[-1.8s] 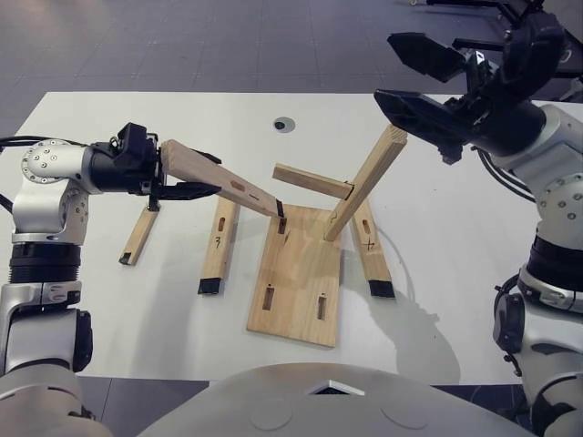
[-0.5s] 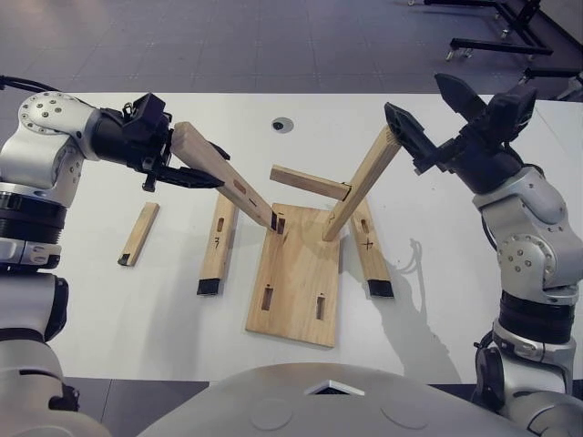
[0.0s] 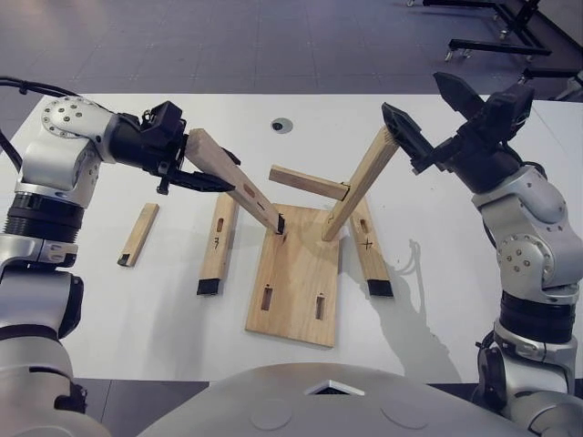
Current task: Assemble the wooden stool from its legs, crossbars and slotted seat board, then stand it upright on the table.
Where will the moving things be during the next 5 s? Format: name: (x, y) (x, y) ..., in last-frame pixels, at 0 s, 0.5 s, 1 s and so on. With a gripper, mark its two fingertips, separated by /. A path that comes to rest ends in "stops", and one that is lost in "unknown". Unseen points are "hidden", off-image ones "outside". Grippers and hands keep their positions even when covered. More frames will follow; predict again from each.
slotted wooden seat board: (296, 274) (296, 274) (296, 273) (297, 274) (303, 271) (310, 269) (316, 267) (319, 266) stops
wooden leg marked 1: (233, 181) (240, 181) (242, 178) (248, 174) (248, 174) (249, 173) (251, 172) (257, 170) (260, 169) (263, 168) (269, 166)
wooden leg marked 2: (362, 182) (361, 182) (356, 182) (356, 182) (357, 177) (357, 172) (358, 167) (360, 167) stops
left gripper: (235, 188)/(240, 163) (244, 188)/(250, 164) (246, 180)/(250, 159) (253, 172)/(257, 153) (252, 172)/(256, 153) (251, 171)/(254, 154) (252, 170)/(255, 153) (260, 167)/(261, 150) (265, 166)/(265, 149) (268, 162)/(268, 147) (275, 160)/(275, 145)
right gripper: (383, 103)/(434, 73) (381, 105)/(433, 74) (374, 106)/(426, 74) (373, 107)/(427, 75) (363, 123)/(410, 85) (352, 139)/(393, 96) (344, 153)/(380, 105) (346, 158)/(379, 103) (345, 157)/(379, 102) (345, 157)/(379, 102) (339, 156)/(372, 100)

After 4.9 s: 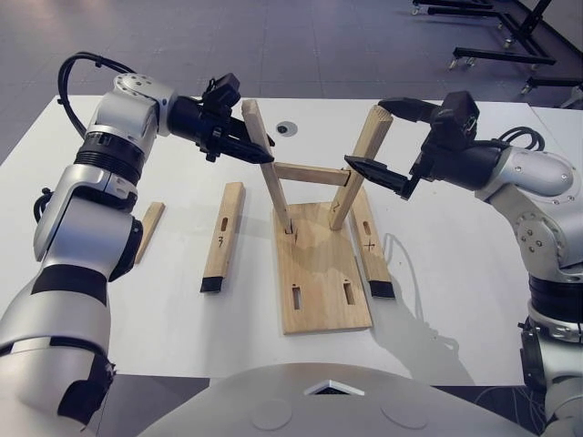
slotted wooden seat board: (322, 265) (322, 263) (322, 262) (322, 261) (322, 261) (323, 261) (327, 259) (323, 256) (320, 252) (317, 250) (321, 248)
wooden leg marked 1: (268, 166) (274, 167) (279, 167) (281, 168) (282, 169) (285, 168) (290, 167) (283, 165) (276, 163) (275, 162) (282, 160)
wooden leg marked 2: (362, 166) (371, 167) (381, 168) (383, 169) (383, 171) (386, 169) (392, 168) (382, 163) (372, 158) (368, 157) (376, 156)
short wooden crossbar: (312, 174) (319, 176) (326, 177) (327, 179) (328, 183) (332, 183) (337, 181) (329, 178) (321, 174) (318, 173) (325, 171)
left gripper: (274, 159)/(274, 145) (280, 164)/(280, 148) (287, 168)/(286, 151) (289, 171)/(291, 152) (289, 172)/(292, 154) (292, 172)/(295, 154) (297, 173)/(300, 152) (291, 170)/(292, 151) (284, 168)/(285, 149) (282, 166)/(283, 148) (291, 164)/(291, 145)
right gripper: (344, 157)/(378, 102) (317, 150)/(349, 91) (289, 143)/(319, 80) (287, 168)/(315, 111) (296, 197)/(321, 146) (330, 135)/(377, 74) (443, 157)/(479, 133) (410, 162)/(442, 140) (377, 168)/(404, 147) (369, 171)/(398, 148) (381, 161)/(411, 137)

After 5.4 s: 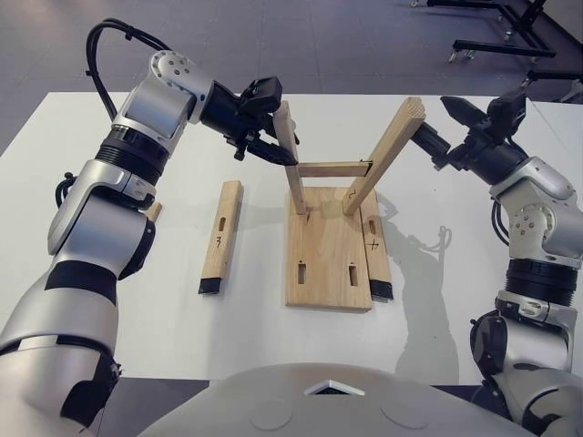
wooden leg marked 1: (290, 157) (285, 159) (281, 160) (283, 159) (284, 159) (287, 156) (291, 153) (291, 153) (287, 155) (278, 161) (278, 161)
wooden leg marked 2: (385, 154) (381, 150) (377, 147) (377, 149) (380, 149) (383, 155) (386, 162) (386, 162) (382, 160) (372, 157) (373, 157)
left gripper: (298, 163)/(299, 143) (292, 165)/(292, 145) (286, 167)/(286, 147) (285, 170)/(289, 146) (287, 174)/(291, 141) (286, 163)/(287, 123) (262, 136)/(249, 99) (230, 115)/(195, 100) (243, 112)/(203, 113) (267, 99)/(226, 98) (250, 0)/(193, 0)
right gripper: (404, 121)/(441, 97) (401, 112)/(448, 94) (399, 103)/(456, 91) (384, 137)/(435, 125) (380, 157)/(423, 141) (387, 154)/(427, 135) (411, 131)/(455, 116) (436, 101)/(487, 100) (419, 113)/(467, 118) (399, 119)/(446, 118) (443, 0)/(510, 0)

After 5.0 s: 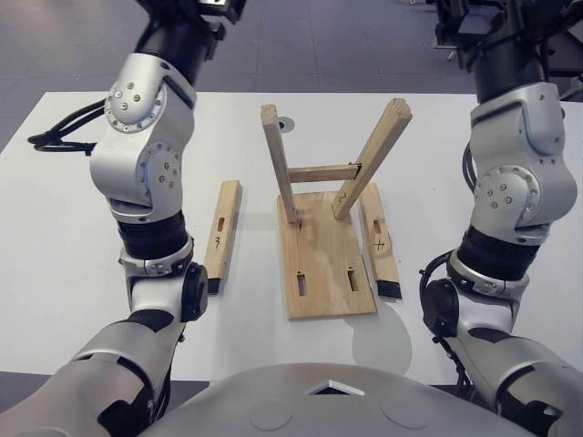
short wooden crossbar: hidden hidden hidden (139, 234) (139, 234) (139, 234) (140, 232) (168, 199) (235, 123) (302, 46) (316, 49)
left gripper: (250, 0)/(193, 0) (280, 11)/(225, 8) (310, 21)/(258, 17) (287, 23)/(232, 18) (144, 100)/(90, 99) (145, 251)/(114, 249) (146, 250)/(124, 249) (167, 220)/(150, 217) (227, 155)/(208, 143) (287, 90)/(267, 69) (293, 97)/(273, 75)
right gripper: (443, 0)/(510, 0) (414, 9)/(478, 10) (385, 19)/(446, 20) (389, 20)/(451, 20) (473, 1)/(539, 4) (472, 4)/(530, 13) (461, 5)/(521, 16) (435, 3)/(489, 14) (374, 2)/(418, 7) (312, 0)/(346, 0) (332, 0)/(359, 0)

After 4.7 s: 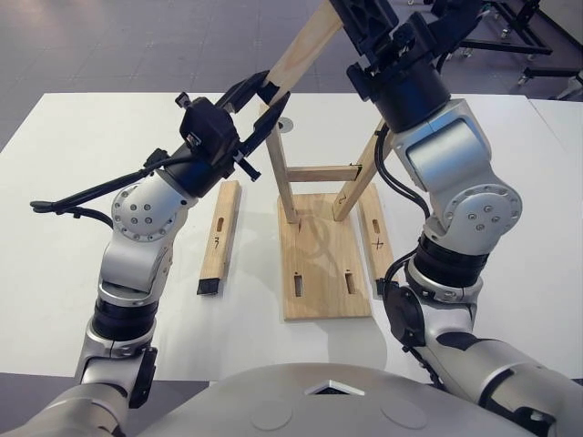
short wooden crossbar: (308, 47) (321, 50) (321, 50) (368, 125) (414, 200) (407, 199) (402, 201) (402, 202) (406, 197) (412, 193) (414, 188)
wooden leg marked 4: (378, 241) (378, 241) (378, 241) (378, 241) (378, 241) (378, 241) (379, 241) (381, 240) (389, 234) (394, 230) (395, 229)
left gripper: (290, 92)/(270, 70) (295, 100)/(276, 78) (292, 104)/(272, 81) (237, 86)/(206, 70) (181, 69)/(140, 58) (196, 69)/(157, 57) (201, 71)/(163, 58) (204, 73)/(166, 59) (204, 71)/(166, 58) (200, 68)/(161, 56) (190, 66)/(150, 56)
right gripper: (328, 0)/(360, 0) (335, 0)/(359, 0) (336, 0)/(360, 0) (378, 84)/(396, 85) (420, 168)/(432, 169) (411, 166)/(423, 167) (406, 169)/(417, 170) (403, 171)/(414, 172) (406, 168)/(416, 168) (399, 181)/(425, 185) (421, 133)/(442, 134)

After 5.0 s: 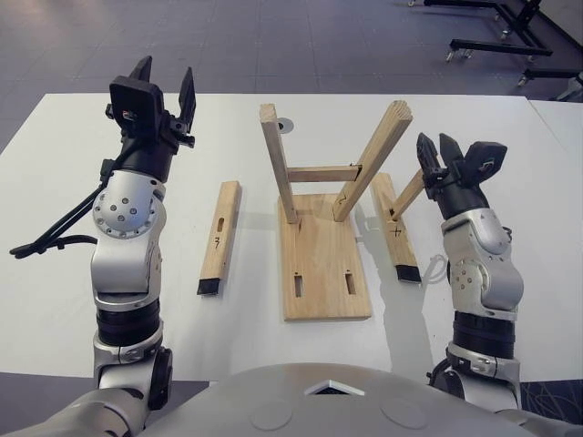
short wooden crossbar: (414, 188) (412, 188) (416, 189) (415, 190) (407, 190) (405, 190) (407, 188) (481, 85) (447, 68) (413, 51) (379, 69)
wooden leg marked 4: (395, 229) (396, 226) (396, 226) (397, 226) (396, 226) (394, 226) (394, 222) (423, 116) (351, 102) (279, 89) (246, 105)
left gripper: (190, 66)/(150, 56) (191, 67)/(153, 56) (191, 71)/(153, 60) (187, 74)/(148, 64) (181, 84)/(142, 75) (185, 98)/(146, 91) (189, 102)/(152, 96) (213, 64)/(181, 62) (248, 75)/(220, 77) (284, 86)/(258, 93) (290, 78)/(262, 88)
right gripper: (421, 133)/(442, 134) (440, 94)/(463, 94) (427, 106)/(450, 103) (442, 114)/(465, 112) (441, 160)/(470, 159) (386, 232)/(419, 226) (385, 237)/(412, 232) (413, 149)/(442, 148) (361, 164)/(387, 149) (308, 179)/(332, 149) (291, 195)/(311, 164)

